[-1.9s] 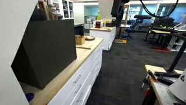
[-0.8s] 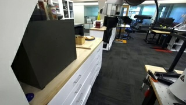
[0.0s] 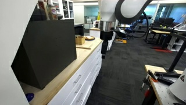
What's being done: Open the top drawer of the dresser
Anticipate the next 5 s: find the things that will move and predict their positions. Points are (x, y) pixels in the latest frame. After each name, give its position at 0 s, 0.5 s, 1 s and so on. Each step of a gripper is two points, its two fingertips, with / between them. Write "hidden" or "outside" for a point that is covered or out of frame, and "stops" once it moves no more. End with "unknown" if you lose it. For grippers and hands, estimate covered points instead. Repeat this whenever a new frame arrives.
gripper: (104, 52)/(103, 58) (106, 58)/(108, 65) (105, 66)/(110, 73) (97, 68)/(104, 75) (97, 69)/(104, 76) (98, 70)/(105, 76) (96, 75)/(104, 80) (90, 78)/(98, 84) (87, 78)/(94, 84) (87, 77)/(94, 83) (86, 77)/(93, 83)

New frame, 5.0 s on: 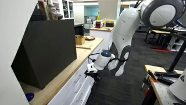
gripper: (86, 77)/(93, 83) (84, 79)/(92, 83) (82, 78)/(89, 83) (79, 78)/(86, 82) (77, 78)/(84, 83) (77, 79)/(84, 85) (77, 80)/(81, 83) (77, 80)/(78, 81) stops

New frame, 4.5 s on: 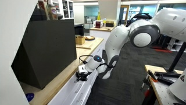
white drawer with metal handle: (75, 80) (75, 80) (75, 80) (75, 81) (75, 81) (76, 82) (77, 83) (79, 83) (81, 84) stops
gripper: (77, 80)/(78, 81) (78, 80)/(78, 81) (78, 81)/(79, 81) (79, 81)/(79, 81) (79, 81)/(80, 81) (81, 81)/(82, 82) (86, 83)/(87, 83) (88, 83)/(89, 84) (94, 82)/(100, 85) stops

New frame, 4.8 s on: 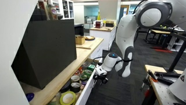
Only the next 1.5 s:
gripper: (95, 82)/(100, 84) (93, 79)/(99, 81) (92, 62)/(97, 64) (107, 62)/(112, 65)

